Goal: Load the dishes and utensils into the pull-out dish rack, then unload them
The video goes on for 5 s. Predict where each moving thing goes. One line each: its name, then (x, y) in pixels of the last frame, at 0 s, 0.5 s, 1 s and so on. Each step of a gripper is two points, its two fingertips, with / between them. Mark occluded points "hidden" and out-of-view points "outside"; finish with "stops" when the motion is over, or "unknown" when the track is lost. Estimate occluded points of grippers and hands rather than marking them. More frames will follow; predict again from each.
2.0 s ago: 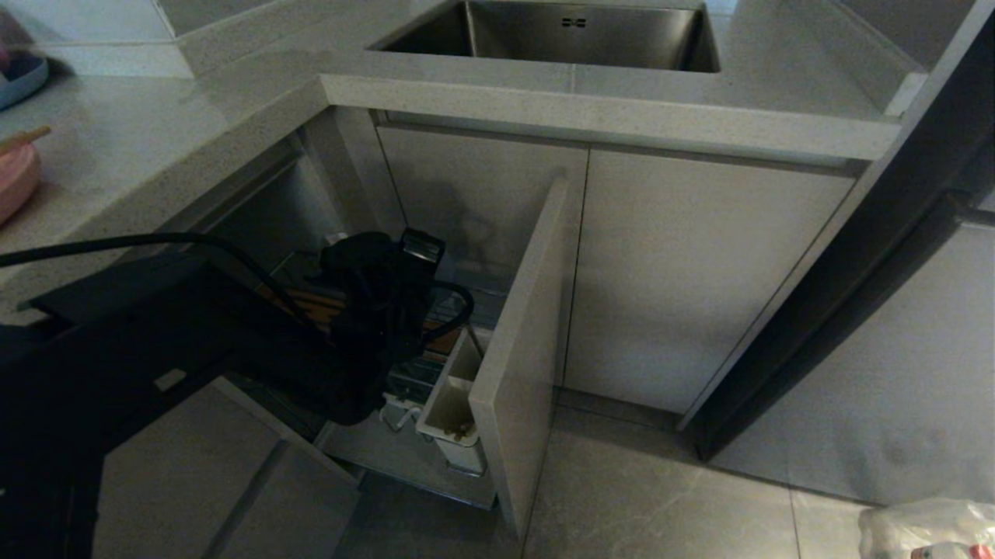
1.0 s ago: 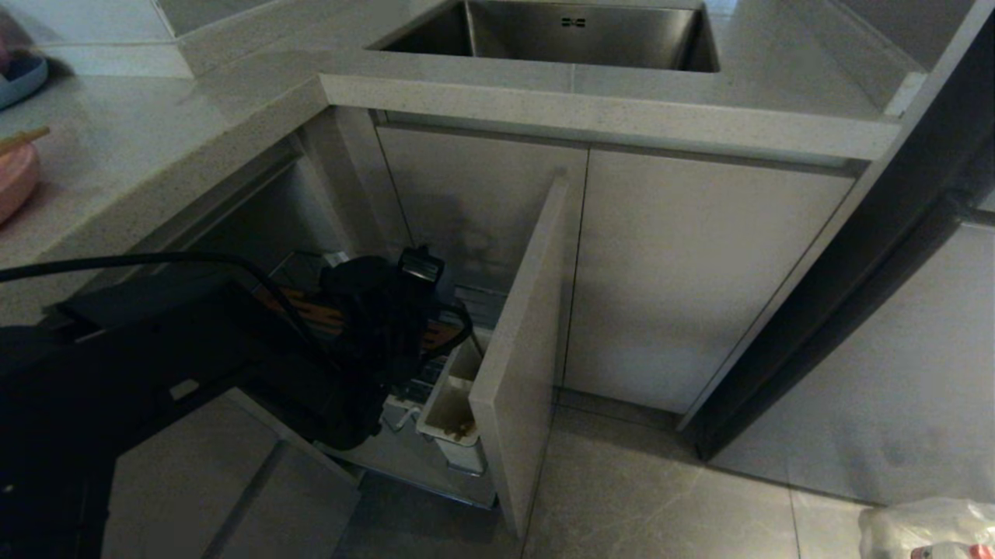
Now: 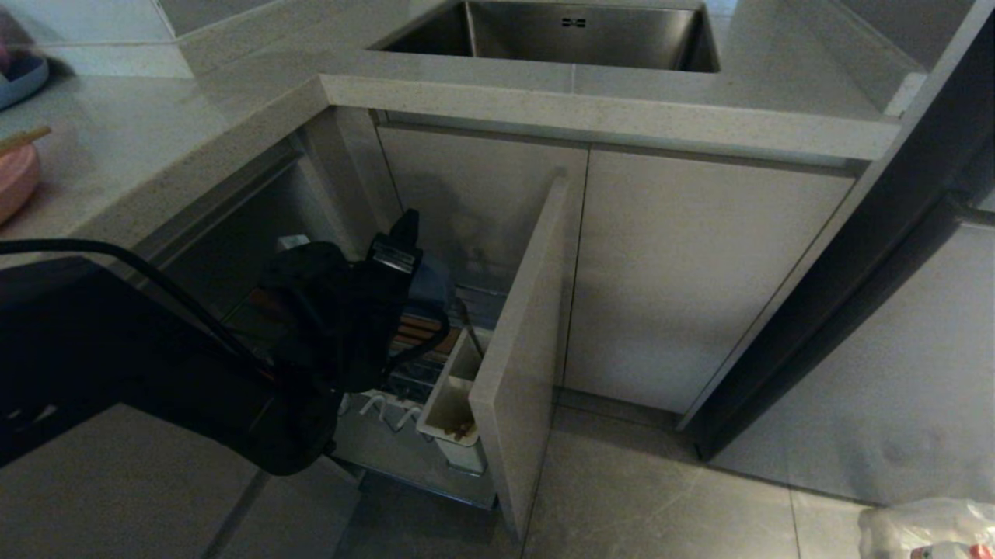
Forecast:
robot's left gripper: (388, 260)/(413, 208) (373, 250)/(404, 192) (372, 213)/(380, 204) (363, 160)/(364, 159) (279, 68)/(281, 68) outside outside stops

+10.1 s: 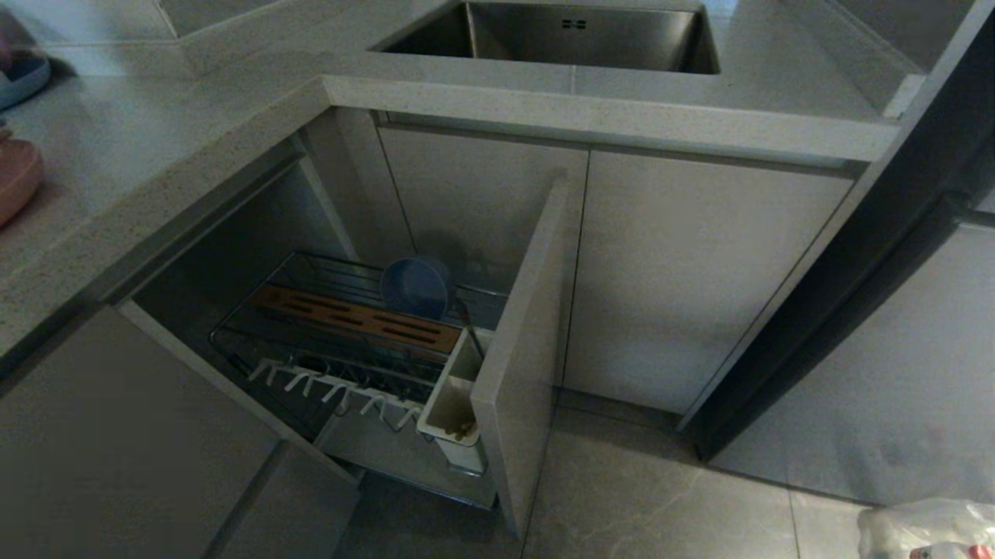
wooden chopstick: (2, 124) hidden hidden hidden hidden (34, 79) (81, 177) (132, 282) (186, 338) (243, 355) (300, 376)
robot's left gripper: outside outside outside outside outside outside/(2, 110) (118, 263)/(121, 262) (192, 313)/(194, 314) (269, 340)/(273, 341) (336, 352)/(340, 354) (370, 375)/(374, 377)

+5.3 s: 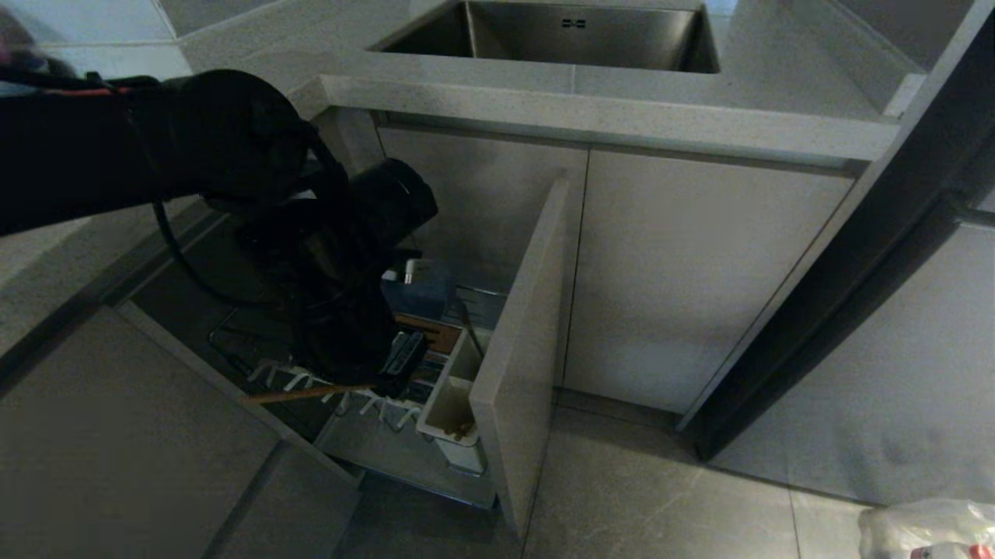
wooden chopstick: (337, 390) (364, 402) (393, 407) (411, 407) (420, 405) stops
robot's left gripper: (384, 388)/(388, 390) (403, 402)/(407, 403) (423, 405)/(427, 406) (440, 402)/(444, 404) (442, 405)/(445, 406) (439, 404)/(444, 405) (418, 395)/(464, 410) (401, 378)/(466, 399) (384, 358)/(460, 382) (355, 325)/(423, 342) (334, 283)/(335, 283)

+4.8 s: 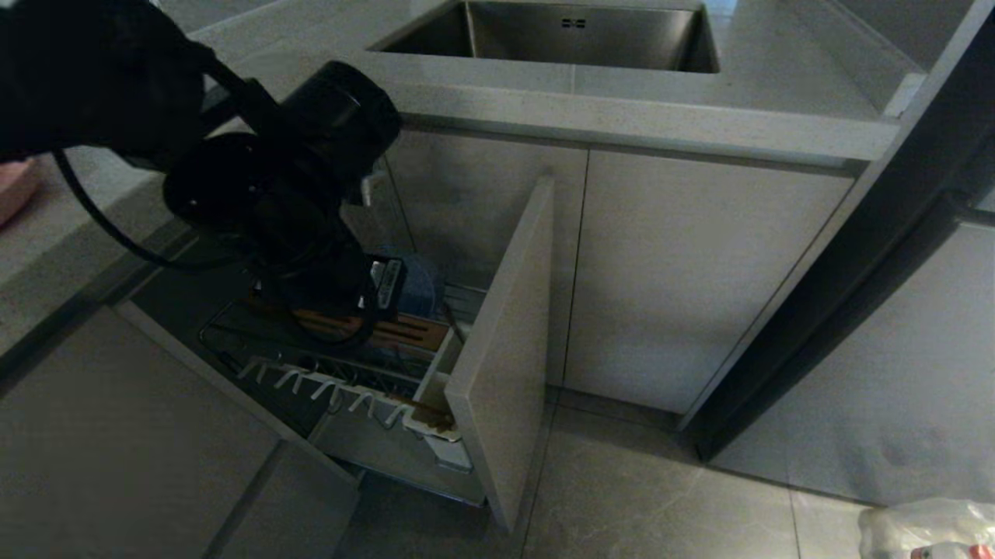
robot's left gripper: (340, 303)/(382, 311) (257, 206)/(259, 206) outside outside outside outside outside outside outside outside outside

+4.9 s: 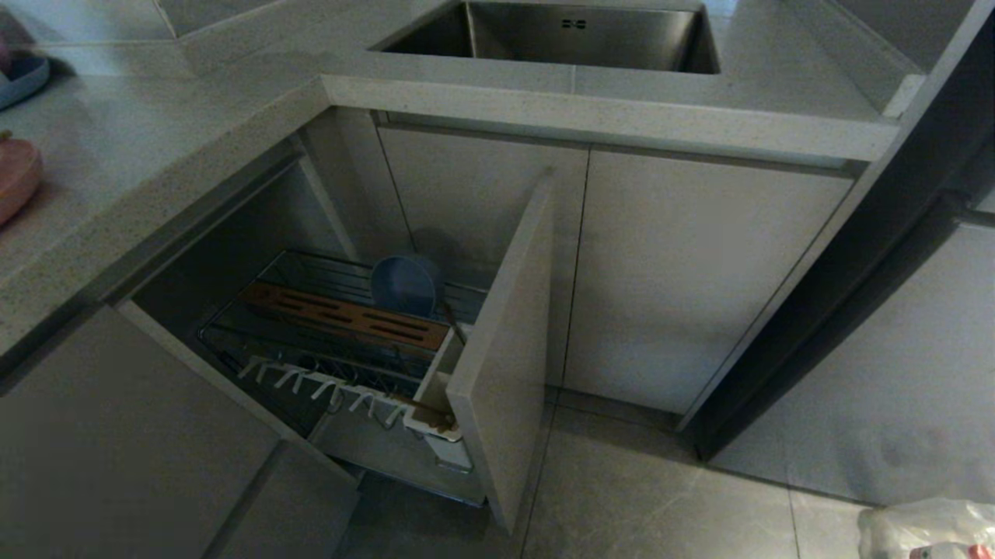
wooden chopstick: (3, 135) (3, 135) (3, 135) (3, 135) hidden hidden hidden hidden (76, 213) (150, 340) (193, 413)
robot's left gripper: outside outside outside outside outside outside outside outside (86, 188)/(88, 185) (210, 325)/(213, 324) (288, 395)/(292, 394)

